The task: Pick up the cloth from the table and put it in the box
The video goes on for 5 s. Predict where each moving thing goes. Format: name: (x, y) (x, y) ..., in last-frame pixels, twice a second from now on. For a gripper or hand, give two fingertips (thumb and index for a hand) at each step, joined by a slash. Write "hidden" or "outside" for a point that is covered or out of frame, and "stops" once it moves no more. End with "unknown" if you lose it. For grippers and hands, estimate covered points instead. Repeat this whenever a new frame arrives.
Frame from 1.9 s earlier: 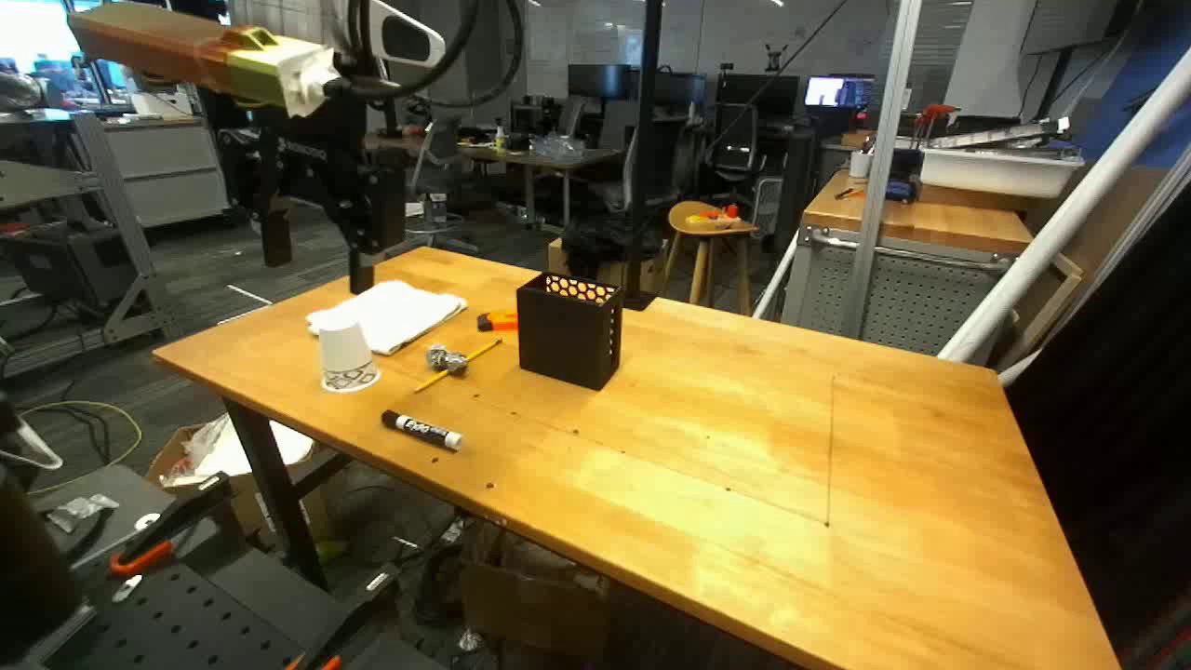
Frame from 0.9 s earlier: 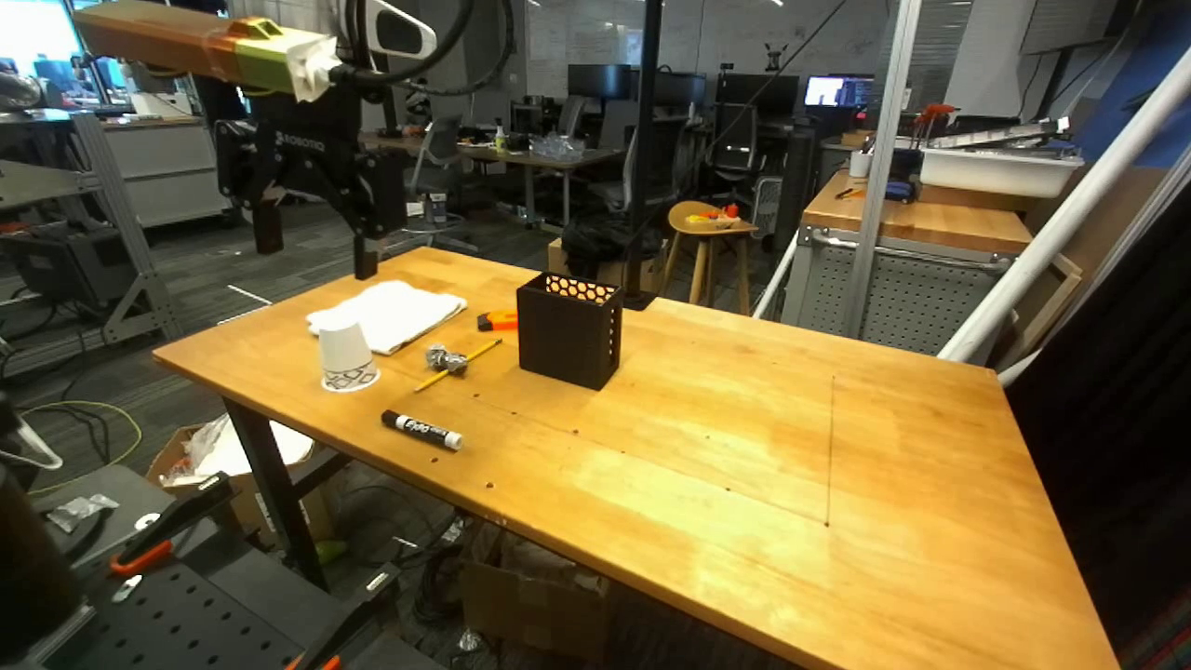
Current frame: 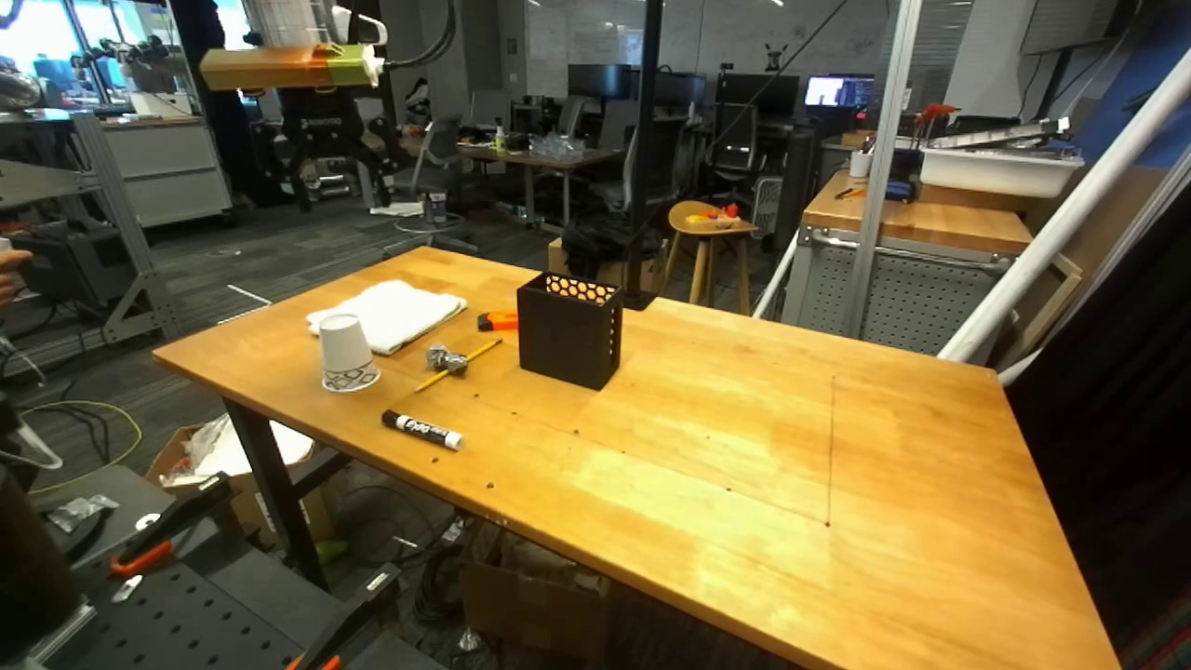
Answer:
white cloth: (387, 314) (387, 314) (387, 314) (387, 315) (387, 316) (389, 316) (389, 308) (421, 289) (482, 262) (521, 246) (522, 258)
human hand: (9, 253)/(32, 255) (45, 310)/(77, 303) (47, 358)/(80, 349) (45, 387)/(74, 378) (17, 384)/(44, 376) (3, 356)/(21, 355) outside outside outside outside (4, 313)/(28, 328)
gripper: (387, 204)/(313, 211) (405, 207)/(344, 219) (408, 254)/(355, 267) (403, 298)/(353, 312) (400, 314)/(354, 327) (385, 317)/(366, 322) (381, 301)/(375, 303) (414, 265)/(408, 267) (486, 235)/(480, 237) (539, 208)/(533, 210) (527, 228)/(521, 229)

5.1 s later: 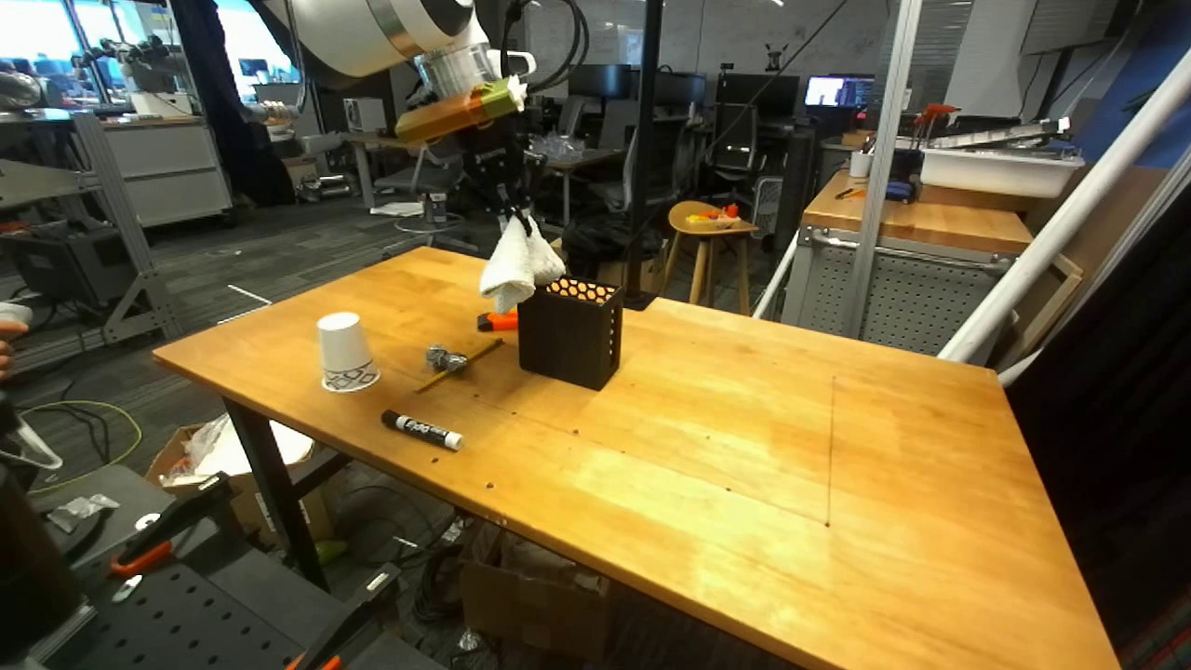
white cloth: (521, 262) (535, 273) (549, 283) (546, 287) (540, 290) (537, 293) stops
black perforated box: (569, 329) (569, 329) (569, 329) (562, 329) (554, 328) (546, 330) (539, 332) stops
gripper: (529, 234)/(523, 236) (570, 257)/(564, 259) (574, 289)/(568, 291) (571, 302)/(565, 303) (558, 325)/(552, 325) (548, 331)/(542, 330) (548, 326)/(530, 325) (568, 274)/(514, 277) (549, 265)/(519, 268) (509, 288)/(506, 288) (487, 274)/(483, 275)

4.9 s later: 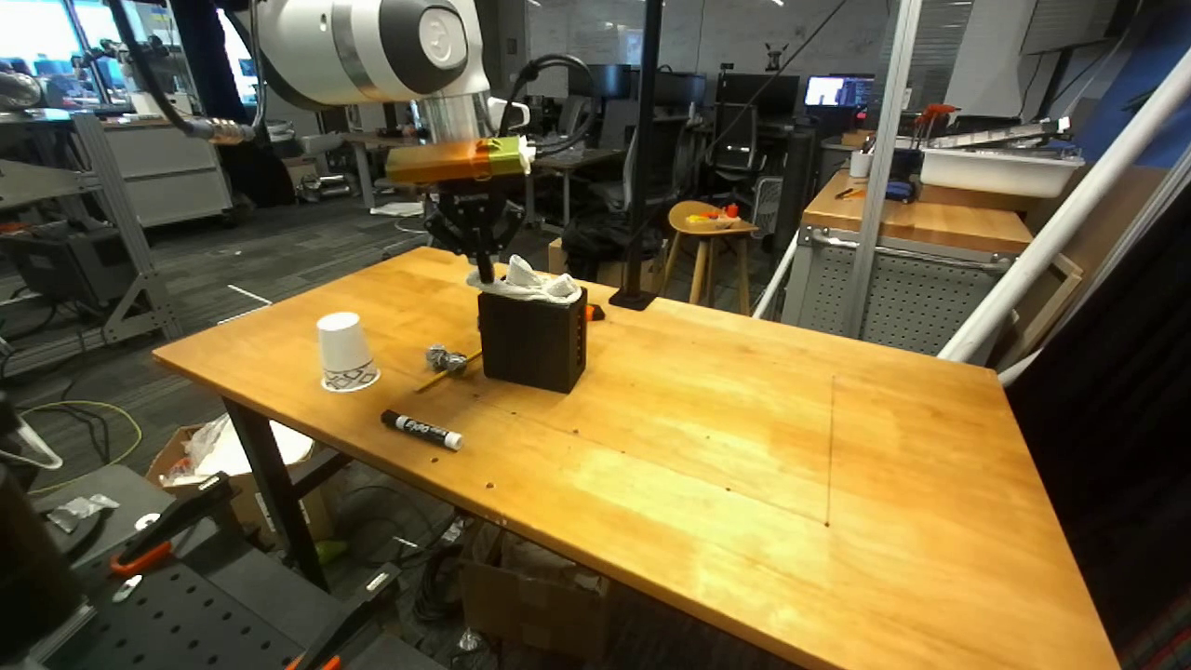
gripper: (493, 280)/(488, 281) (477, 272)/(472, 272) (465, 285)/(461, 285) (452, 291)/(447, 292) (460, 288)/(455, 288) (469, 296)/(464, 297) (482, 270)/(477, 271) (497, 264)/(493, 265) (506, 268)/(501, 269) (506, 285)/(501, 286) (525, 292)/(521, 293)

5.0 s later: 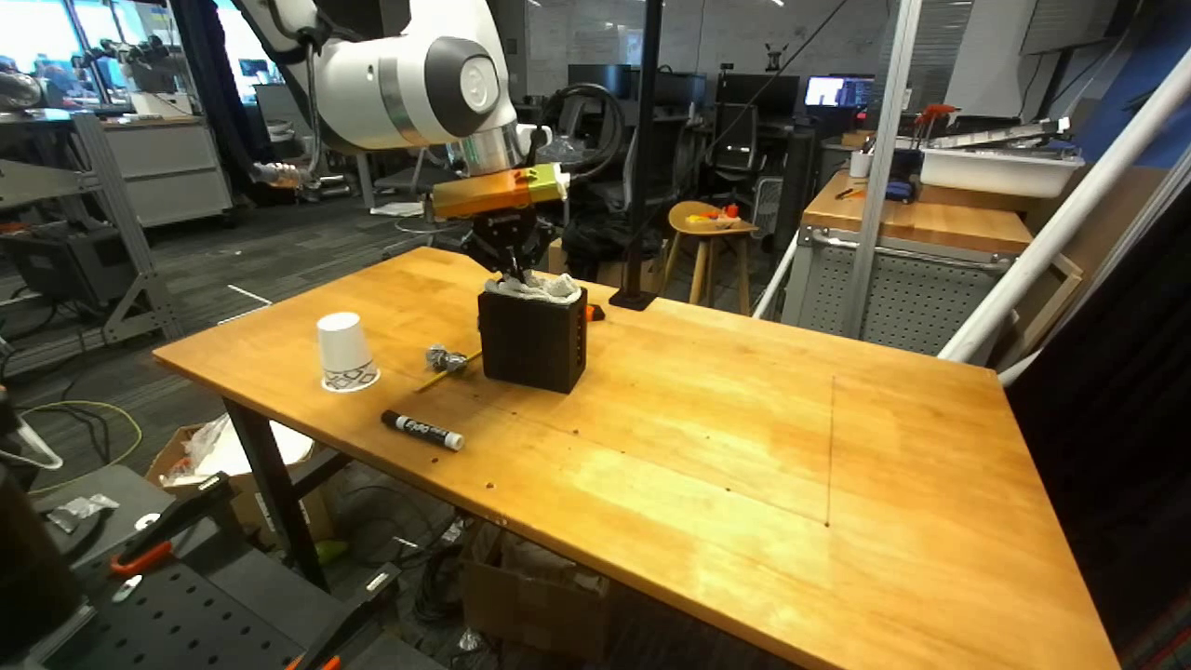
white cloth: (532, 298) (520, 311) (508, 324) (502, 327) (499, 329) (499, 329) (499, 329) (499, 329) (499, 331) (499, 333) hidden
black perforated box: (532, 335) (521, 335) (510, 335) (503, 337) stops
gripper: (525, 292)/(521, 293) (532, 307)/(528, 308) (514, 338)/(509, 338) (503, 346)/(499, 346) (516, 324)/(512, 324) (507, 279)/(503, 279) (470, 282)/(466, 283) (470, 285)/(465, 286) (472, 291)/(467, 291) (481, 309)/(477, 309) (507, 323)/(503, 323)

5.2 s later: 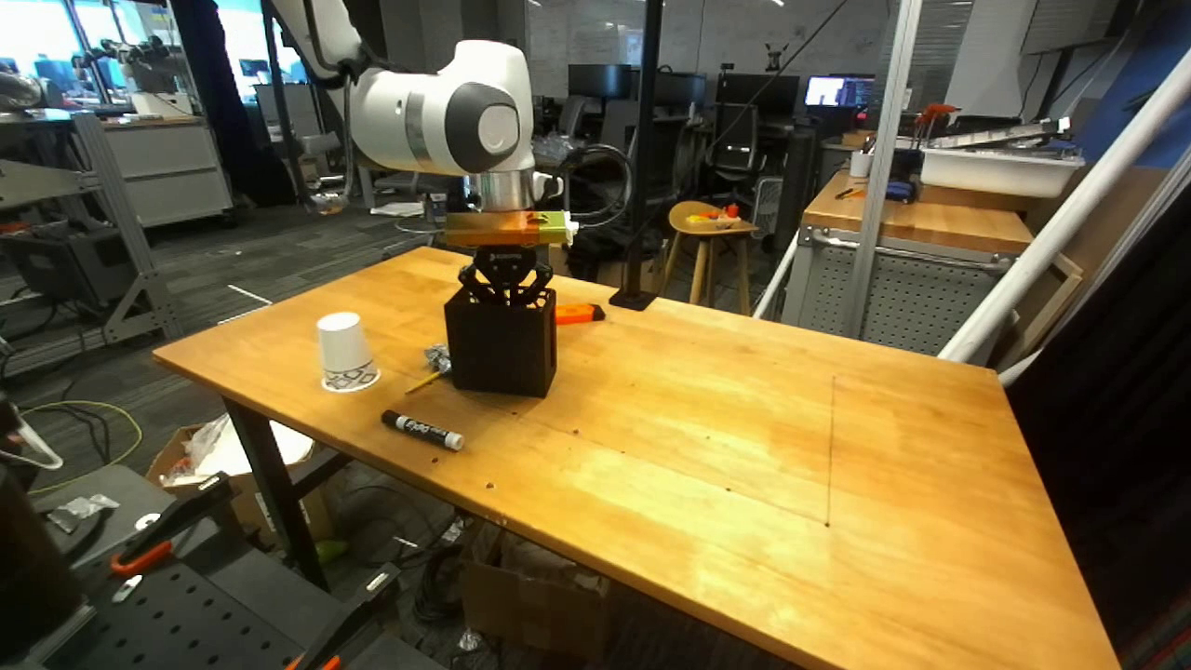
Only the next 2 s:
gripper: (513, 330)/(509, 331) (516, 340)/(512, 340) (515, 340)/(511, 340) (538, 299)/(533, 300) (560, 255)/(540, 256)

